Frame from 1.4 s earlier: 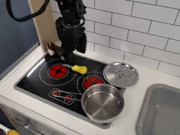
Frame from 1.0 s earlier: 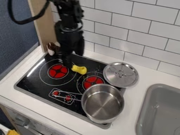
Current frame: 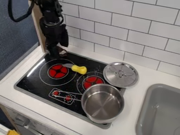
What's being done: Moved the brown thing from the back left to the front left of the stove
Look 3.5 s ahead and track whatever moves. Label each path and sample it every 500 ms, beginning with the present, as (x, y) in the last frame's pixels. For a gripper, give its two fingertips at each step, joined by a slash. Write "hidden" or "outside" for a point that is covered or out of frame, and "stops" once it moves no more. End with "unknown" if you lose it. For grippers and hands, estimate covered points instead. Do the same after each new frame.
brown and white plush toy: (56, 50) (56, 50) (55, 49) (51, 50) (38, 57) (29, 71) (29, 78) (29, 81)
black robot gripper: (55, 58)/(64, 47) (55, 57)/(61, 49) (54, 54)/(58, 49) (49, 55)/(52, 50) (35, 62)/(39, 56) (27, 76)/(31, 70) (26, 83)/(30, 77) (23, 87)/(32, 77)

